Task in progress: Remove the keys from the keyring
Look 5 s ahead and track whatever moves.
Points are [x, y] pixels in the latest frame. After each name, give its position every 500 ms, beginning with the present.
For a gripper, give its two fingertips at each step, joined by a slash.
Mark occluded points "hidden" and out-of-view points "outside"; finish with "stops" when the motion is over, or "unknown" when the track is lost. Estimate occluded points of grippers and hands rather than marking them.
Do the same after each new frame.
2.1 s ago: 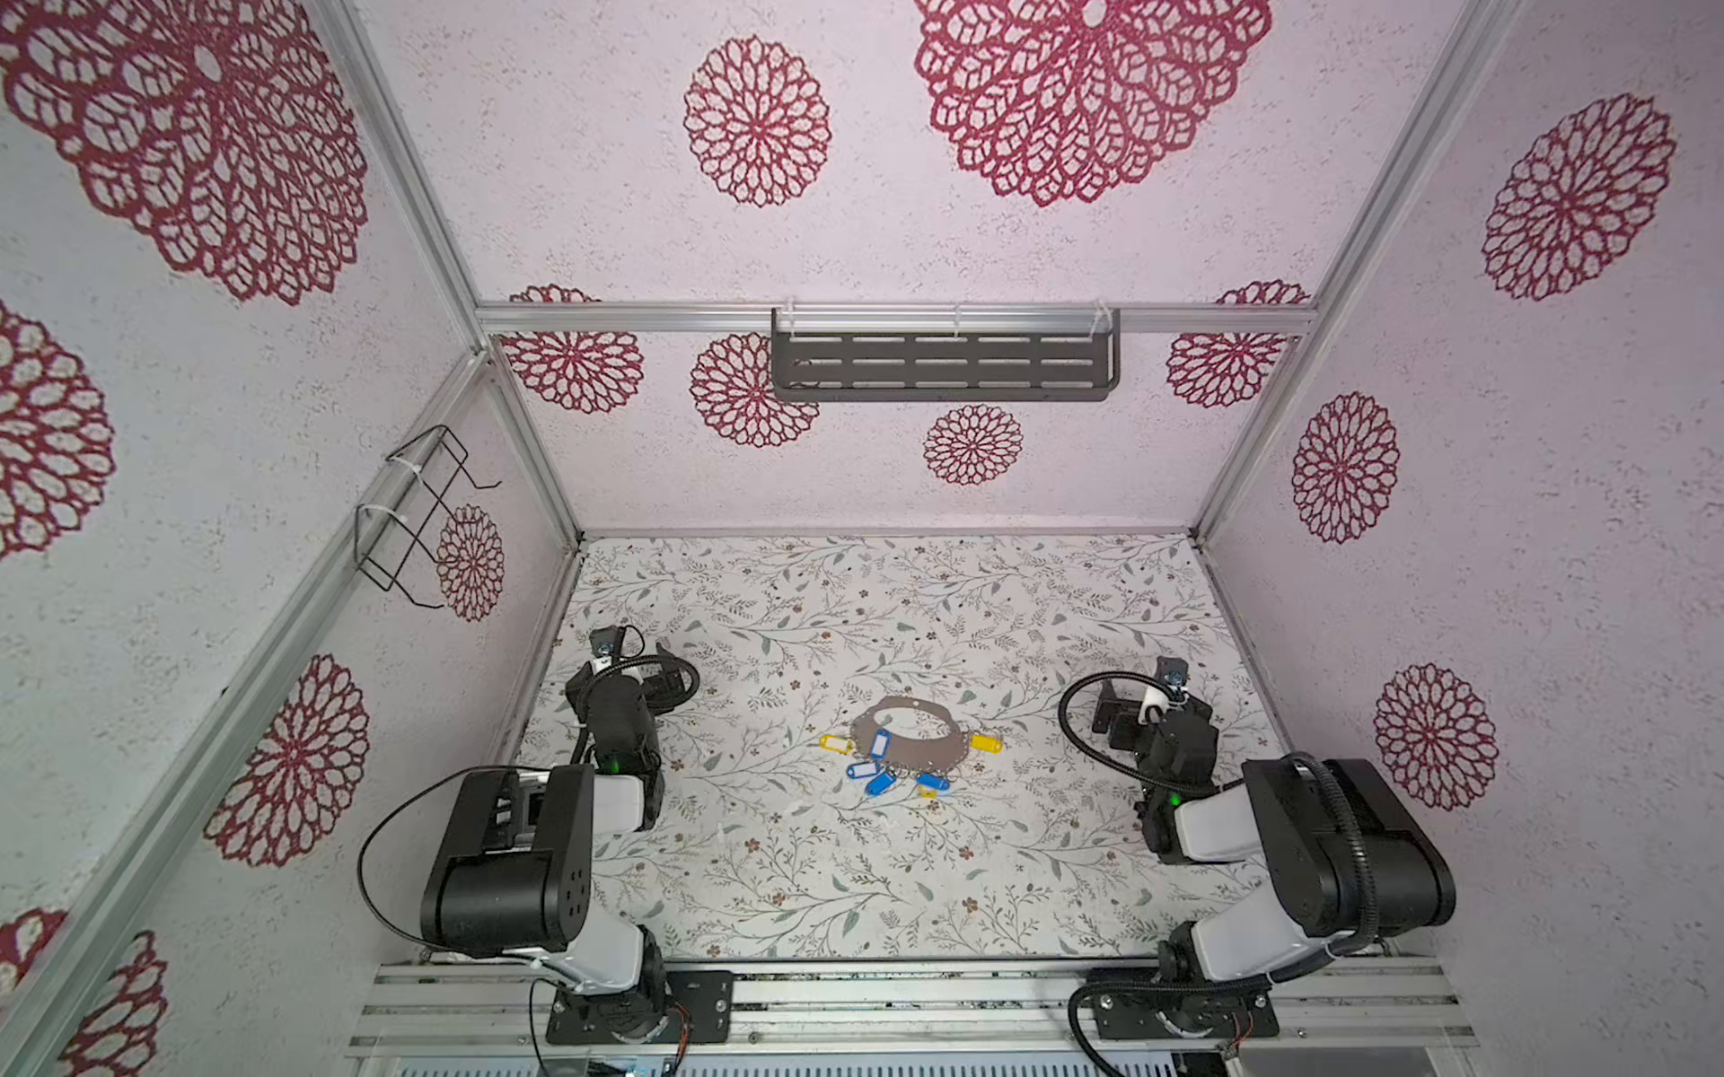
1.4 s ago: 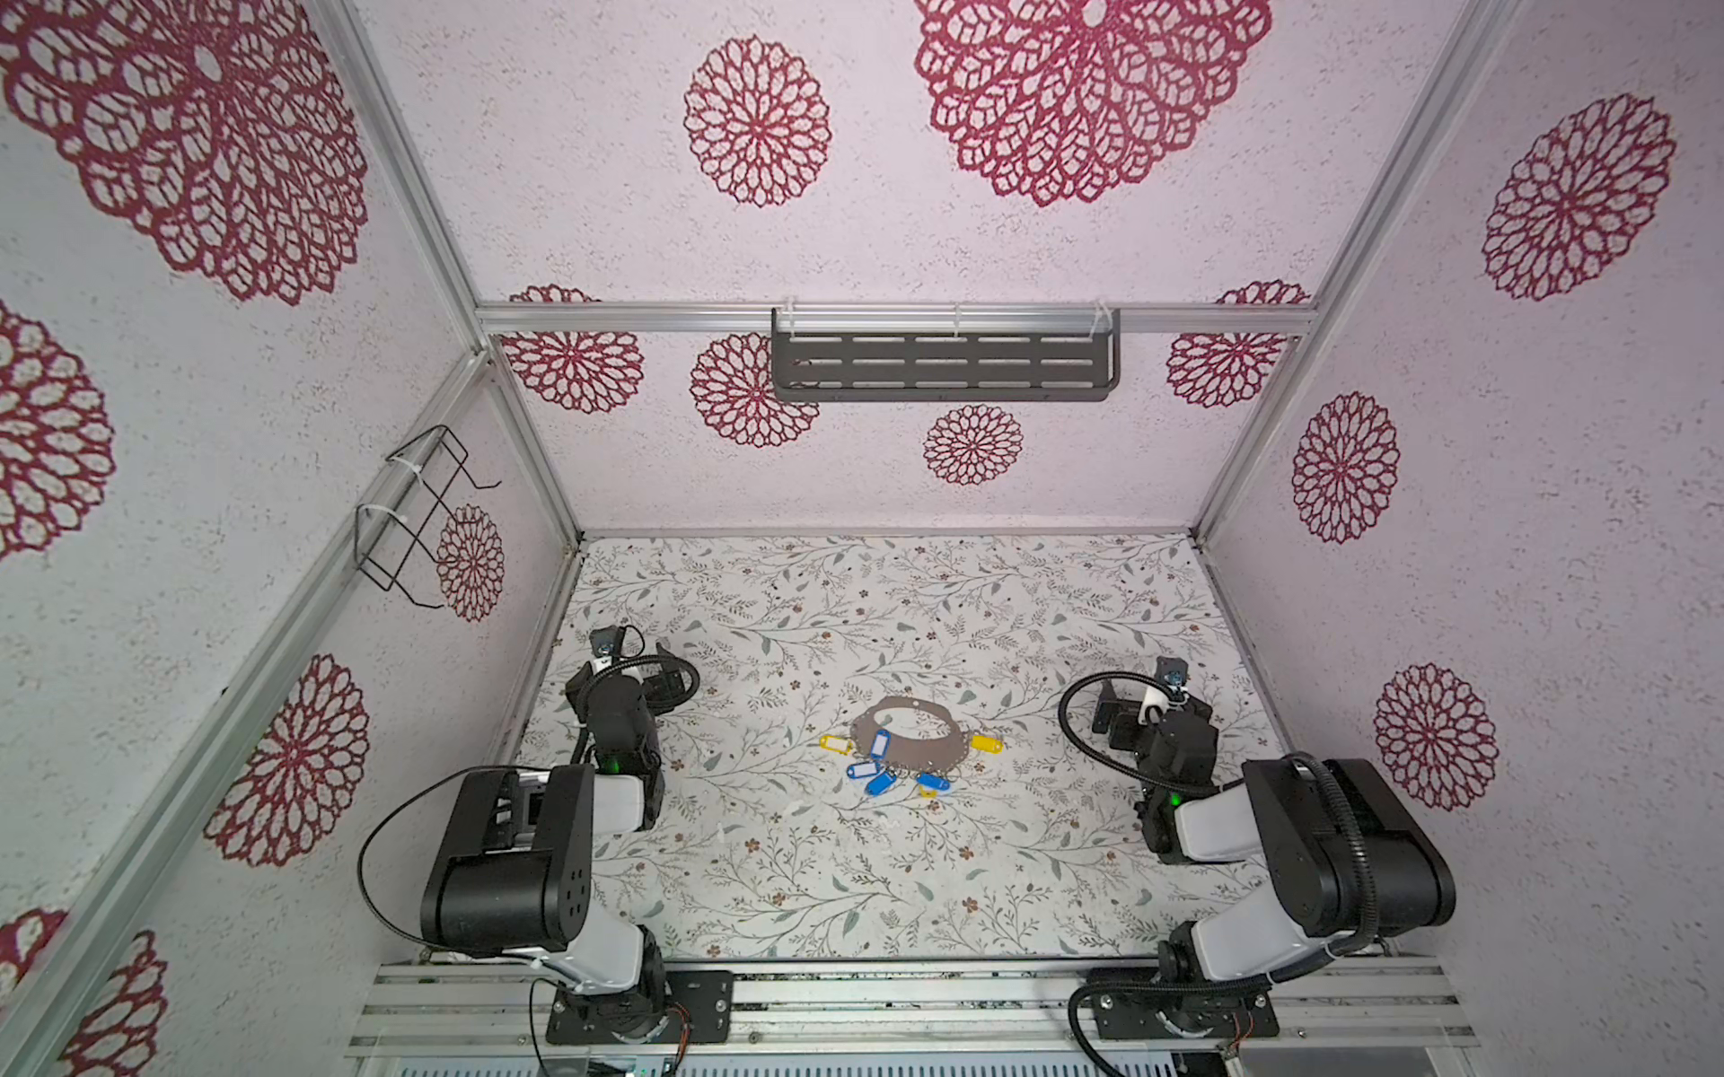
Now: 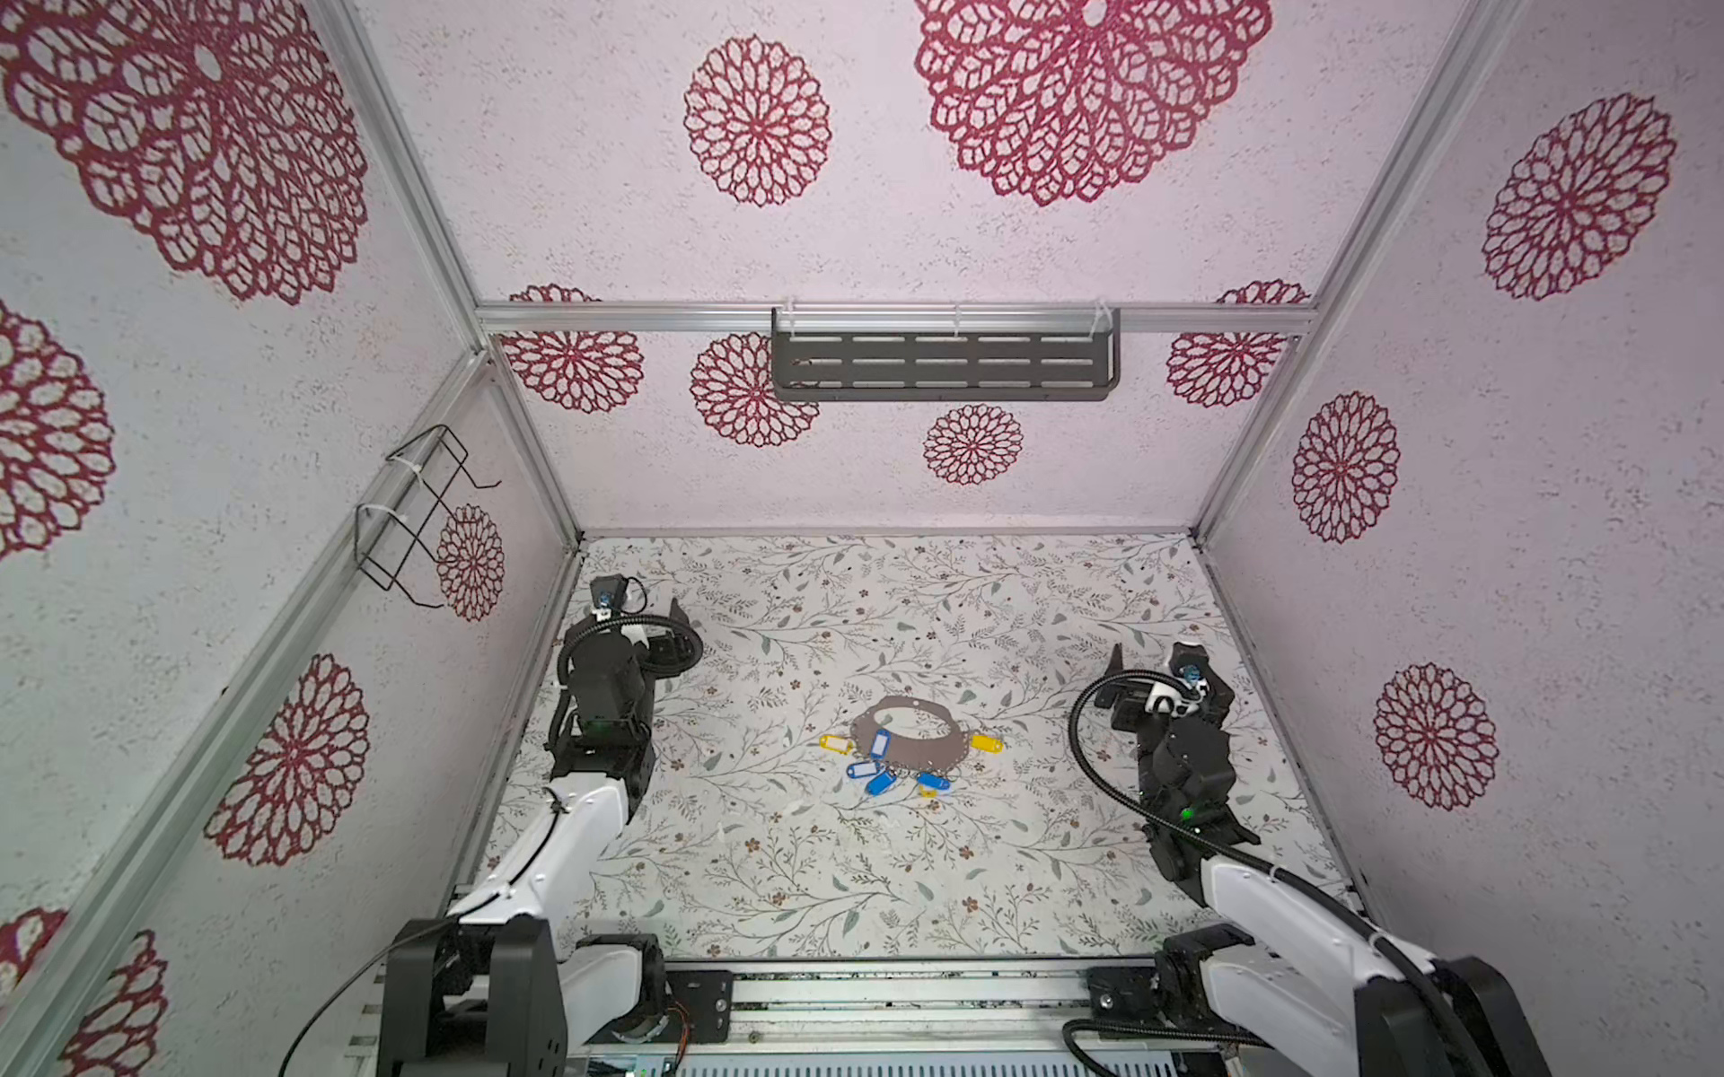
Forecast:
metal keyring plate with blue and yellow tagged keys: [910, 743] [910, 743] [910, 743] [910, 743] [910, 743] [910, 743] [910, 743] [944, 712] [979, 684] [967, 697] [937, 706]
robot's left gripper: [606, 616]/[678, 606] [636, 607]/[702, 591] [754, 648]/[816, 647] [931, 679]/[935, 687] [949, 721]/[951, 729] [959, 714]/[963, 729] [967, 732]/[968, 734] [948, 720]/[948, 721] [959, 640]/[960, 641] stops
robot's right gripper: [1119, 647]/[1196, 658] [1157, 675]/[1214, 716] [1083, 684]/[1142, 714] [1083, 680]/[1140, 712] [1083, 677]/[1143, 708] [1086, 677]/[1146, 709] [1086, 678]/[1147, 709] [1096, 695]/[1155, 725] [1020, 613]/[1060, 615] [973, 643]/[985, 638] [978, 628]/[981, 626]

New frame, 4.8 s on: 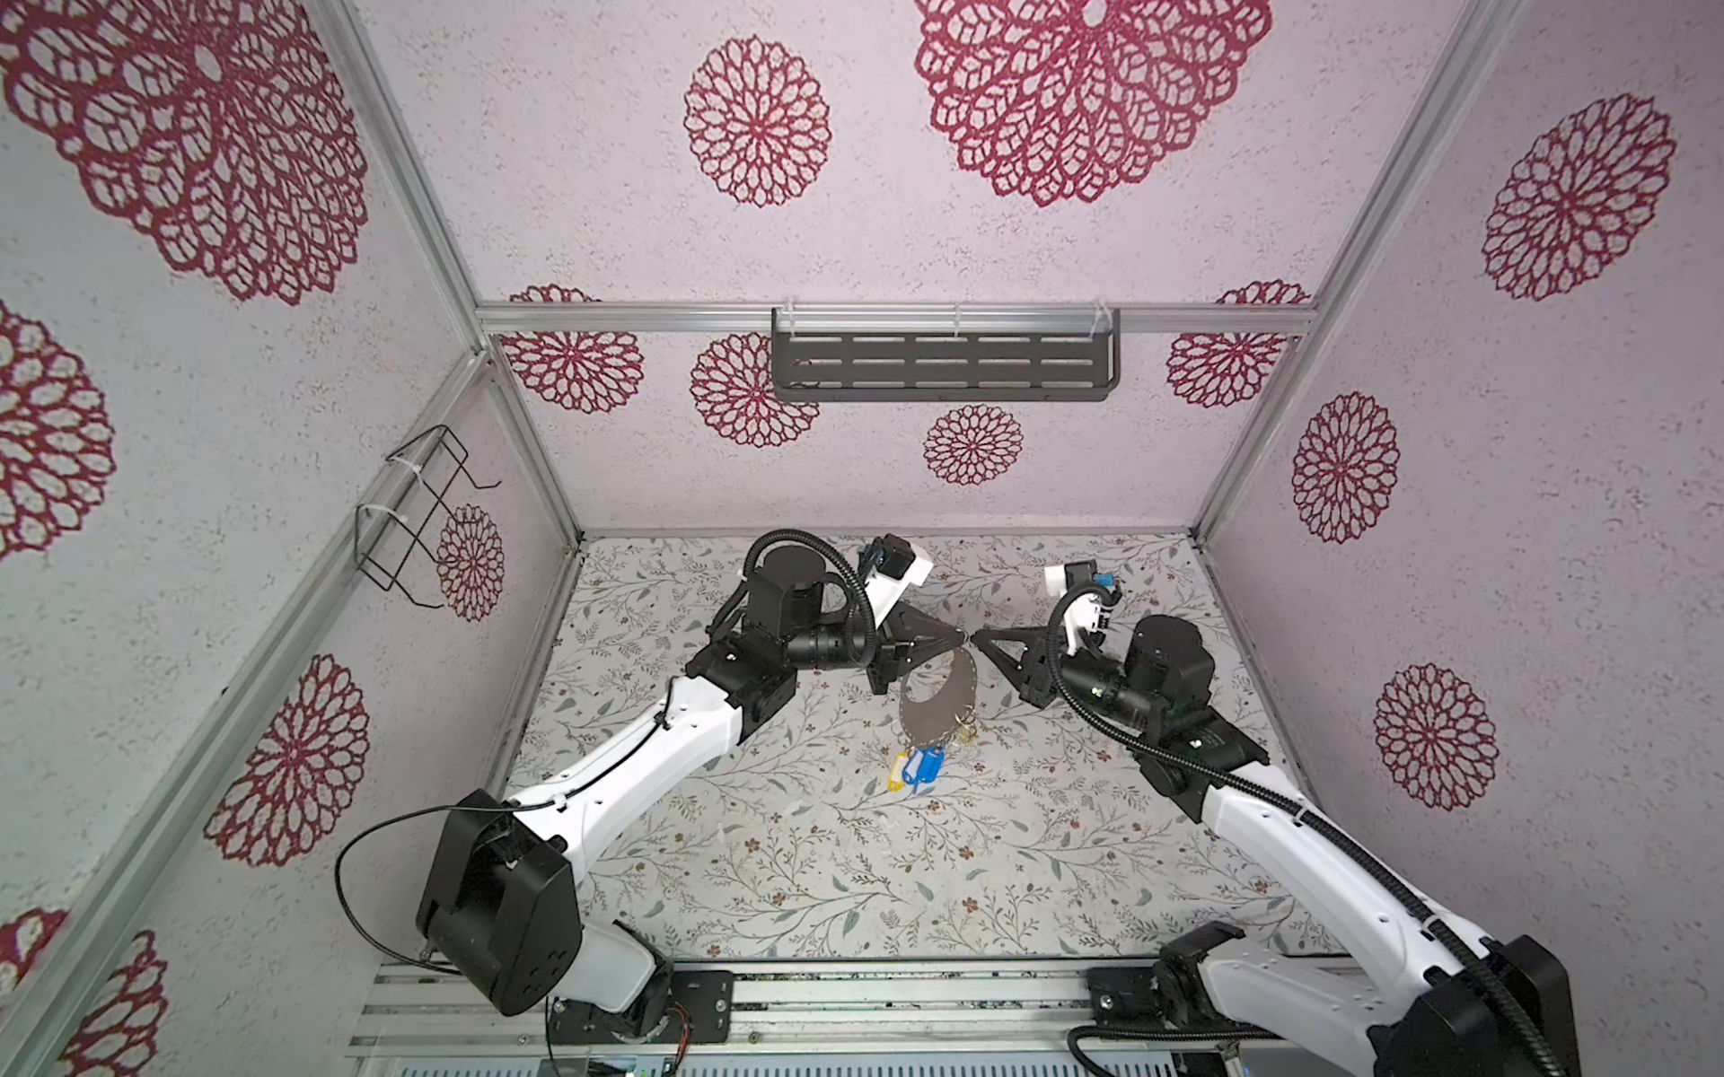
metal keyring plate with blue and yellow tagged keys: [935, 708] [942, 701] [973, 695] [944, 693] [937, 676] [937, 684] [943, 676] [952, 675] [935, 662] stops
robot's left gripper: [960, 638]/[961, 639] [970, 632]/[970, 633] [966, 628]/[966, 628] [961, 633]/[962, 633] [963, 623]/[964, 623] [965, 615]/[965, 616] [961, 610]/[961, 610] [950, 611]/[951, 612] stops
robot's right gripper: [977, 635]/[979, 634] [977, 634]/[980, 631] [978, 636]/[982, 632] [975, 632]/[978, 628] [975, 621]/[977, 618] [967, 619]/[968, 617] [961, 614]/[961, 614] [964, 619]/[965, 619] [966, 625]/[973, 621] [940, 625]/[957, 611] [948, 616]/[950, 614]

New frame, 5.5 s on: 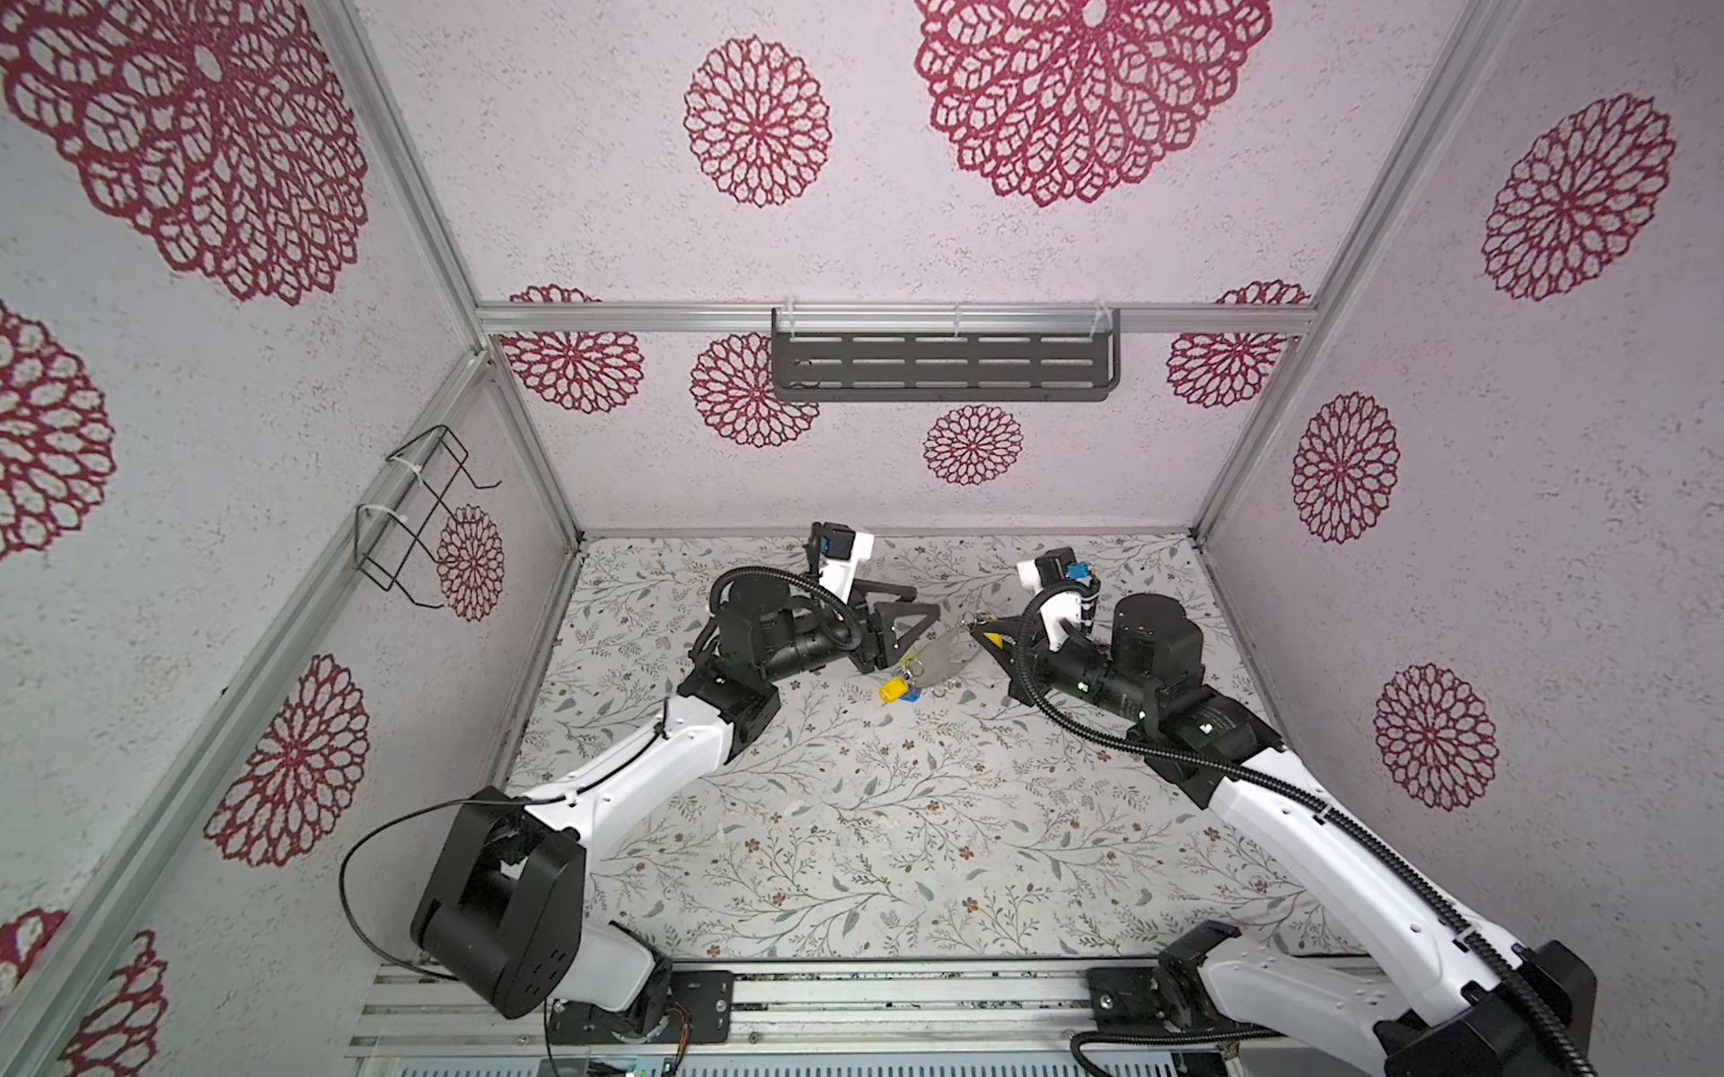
metal keyring plate with blue and yellow tagged keys: [932, 660] [975, 652] [1018, 644] [943, 646] [934, 644] [943, 646] [963, 655] [945, 662] [964, 658] stops
robot's left gripper: [916, 594]/[938, 612] [863, 565]/[908, 576] [925, 613]/[951, 626] [924, 589]/[934, 596] [935, 596]/[946, 605] [951, 591]/[960, 599] [956, 598]/[957, 598] stops
robot's right gripper: [975, 625]/[976, 624] [972, 606]/[973, 605] [977, 578]/[978, 577] [969, 584]/[970, 583] [963, 588]/[964, 587] [962, 590]/[962, 589] [967, 589]/[968, 588] [975, 610]/[976, 609] [970, 618]/[972, 616] [991, 587]/[1007, 574] [971, 607]/[976, 600]

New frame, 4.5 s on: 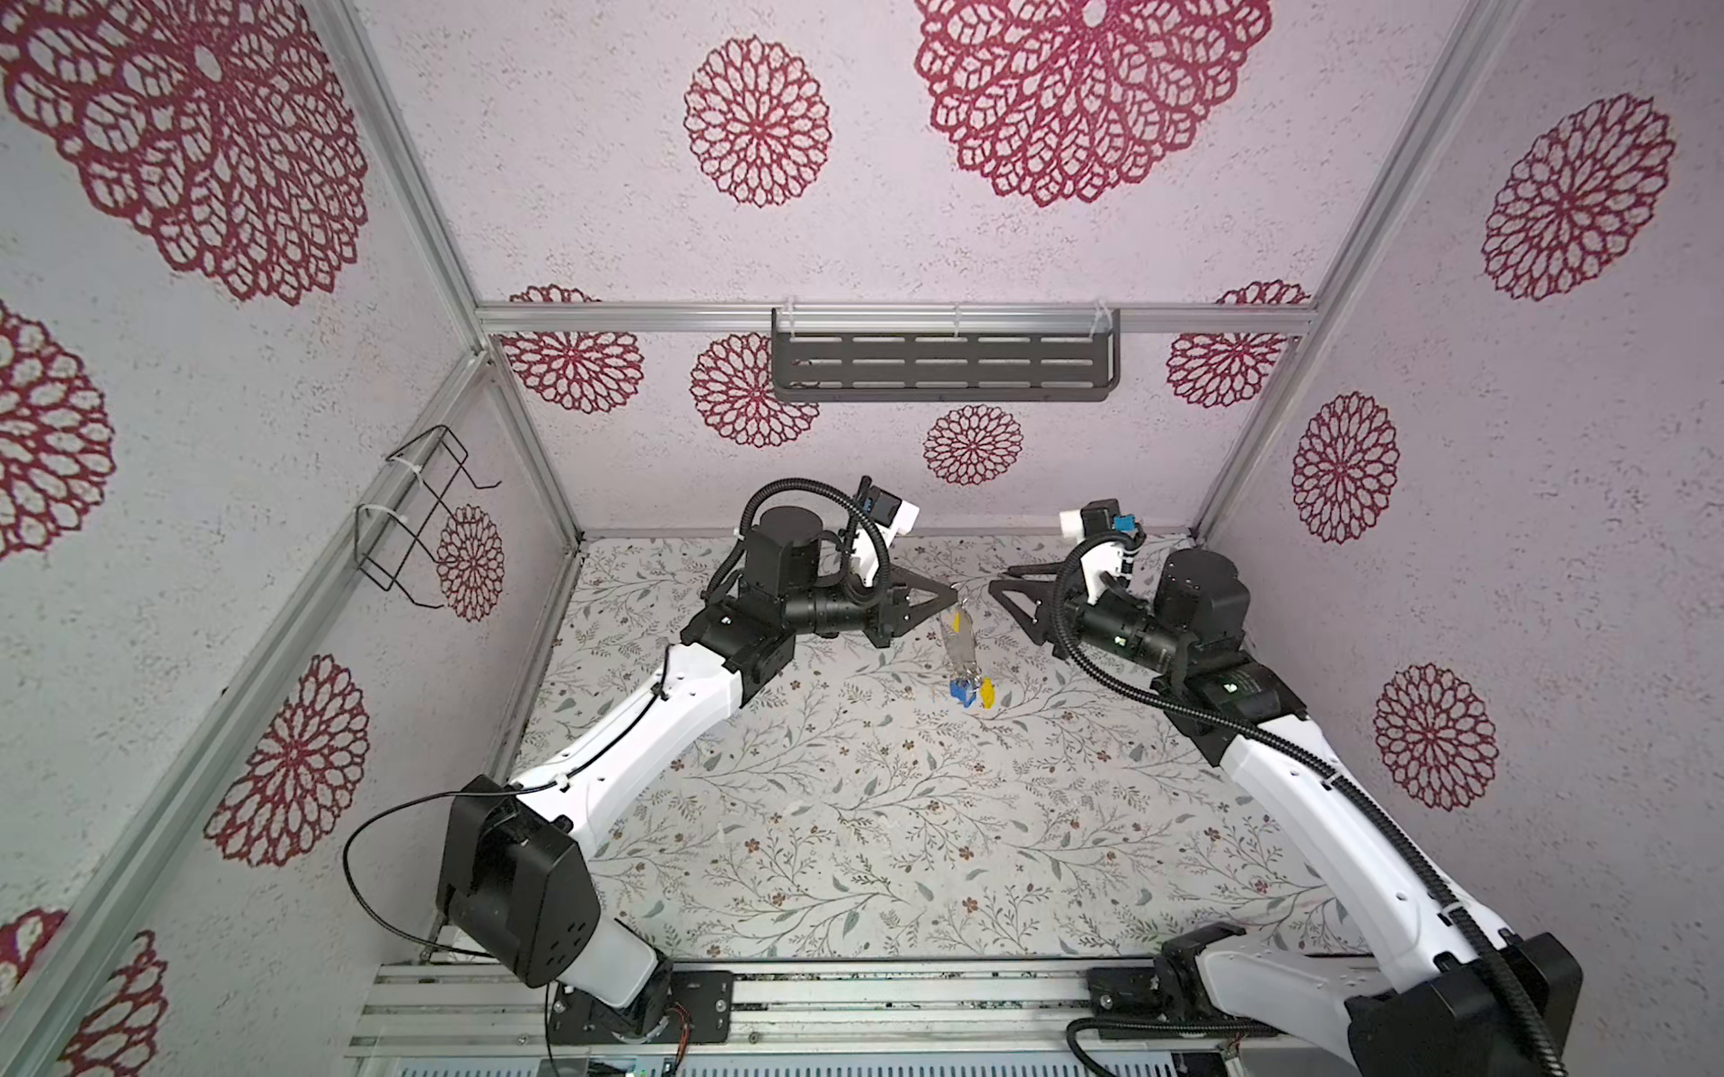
metal keyring plate with blue and yellow tagged keys: [962, 652] [962, 660] [962, 668] [959, 673] [952, 671] [945, 666] [950, 643] [942, 637] [934, 640] [941, 649] [929, 681]
robot's right gripper: [991, 587]/[1007, 574] [971, 607]/[976, 600] [968, 606]/[973, 600] [964, 603]/[966, 601] [962, 603]/[962, 603] [962, 594]/[962, 594] [969, 582]/[969, 582] [972, 569]/[972, 569] [960, 573]/[960, 573] [965, 581]/[977, 575] [975, 617]/[980, 613]

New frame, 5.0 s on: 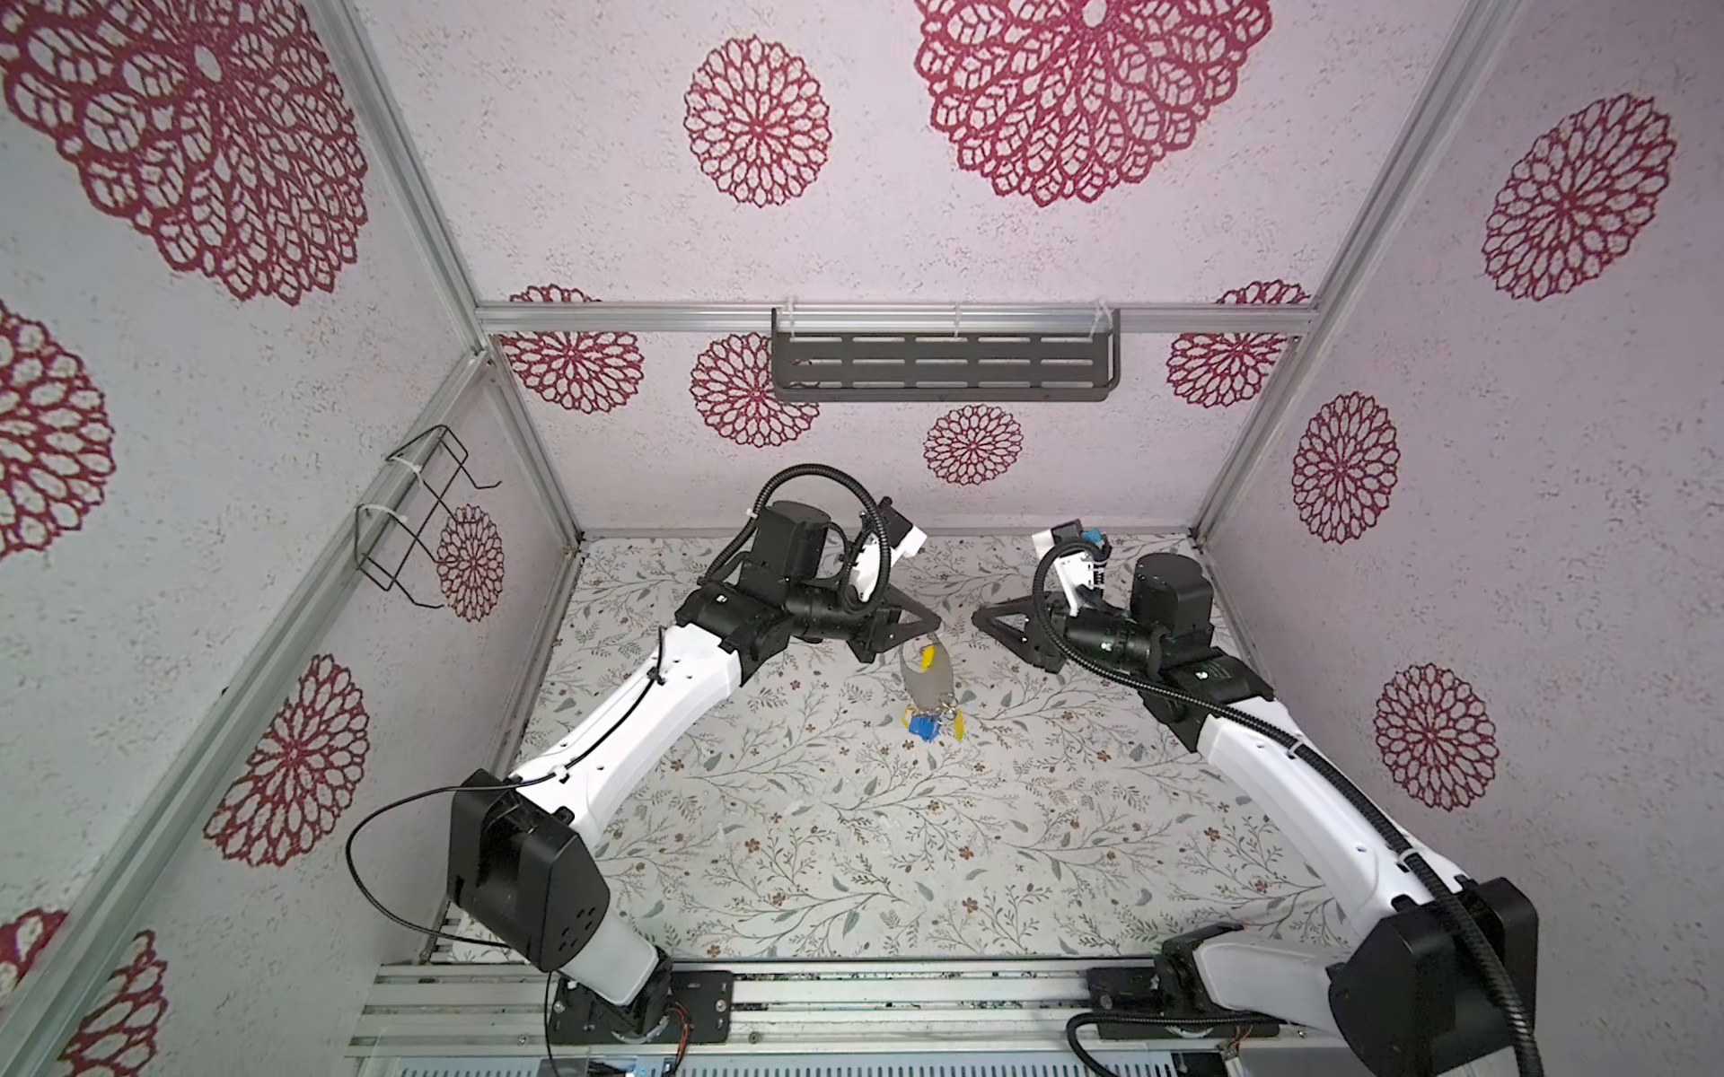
metal keyring plate with blue and yellow tagged keys: [929, 681] [936, 686] [935, 697] [940, 688] [934, 682] [934, 663] [941, 644] [941, 641] [944, 652] [946, 659] [936, 685]
robot's left gripper: [939, 623]/[939, 624] [941, 628]/[942, 628] [943, 631]/[944, 631] [945, 629]/[945, 629] [937, 618]/[941, 621] [817, 572]/[838, 571] [907, 582]/[915, 585] [935, 581]/[940, 584] [946, 583]/[947, 584] [944, 590]/[945, 590] [945, 602]/[945, 602]
robot's right gripper: [975, 617]/[980, 613] [957, 625]/[959, 621] [953, 625]/[955, 620] [945, 633]/[946, 630] [940, 625]/[940, 625] [949, 613]/[949, 612] [958, 592]/[958, 592] [958, 591]/[958, 591] [951, 598]/[951, 598] [948, 602]/[948, 602] [968, 612]/[973, 607]

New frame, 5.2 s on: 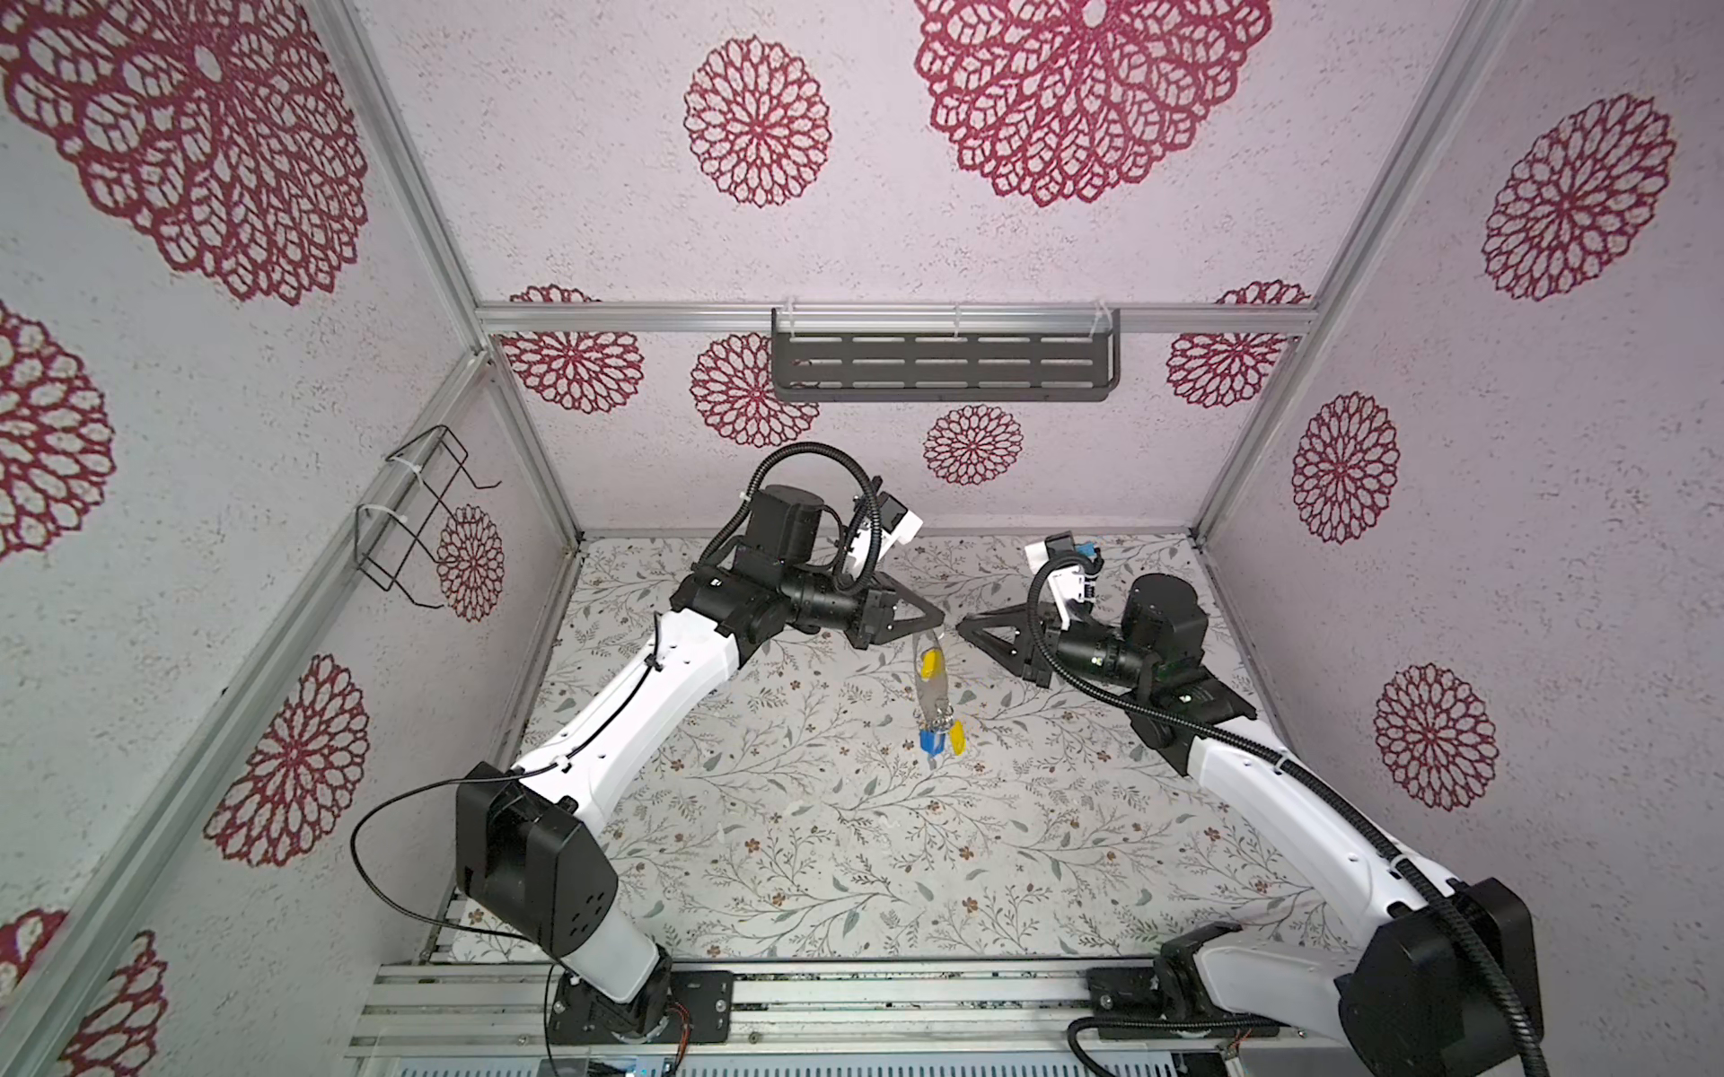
metal keyring plate with blue and yellow tagged keys: [932, 695] [937, 700] [929, 695] [929, 681] [929, 668] [925, 658] [914, 653] [902, 649] [907, 654] [912, 663] [937, 708]
robot's left gripper: [942, 619]/[942, 619] [946, 627]/[946, 627] [947, 627]/[947, 627] [945, 625]/[945, 625] [895, 606]/[912, 612] [910, 574]/[918, 576] [931, 581]/[935, 582] [935, 581]/[936, 582] [934, 586]/[935, 586] [935, 616]/[935, 616] [938, 642]/[939, 642]
robot's right gripper: [963, 627]/[966, 622] [949, 637]/[953, 630] [949, 632]/[950, 629] [934, 637]/[935, 636] [940, 633]/[940, 632] [937, 600]/[937, 600] [935, 595]/[935, 595] [930, 595]/[930, 595] [940, 603]/[943, 599] [953, 632]/[955, 629] [945, 634]/[946, 632]

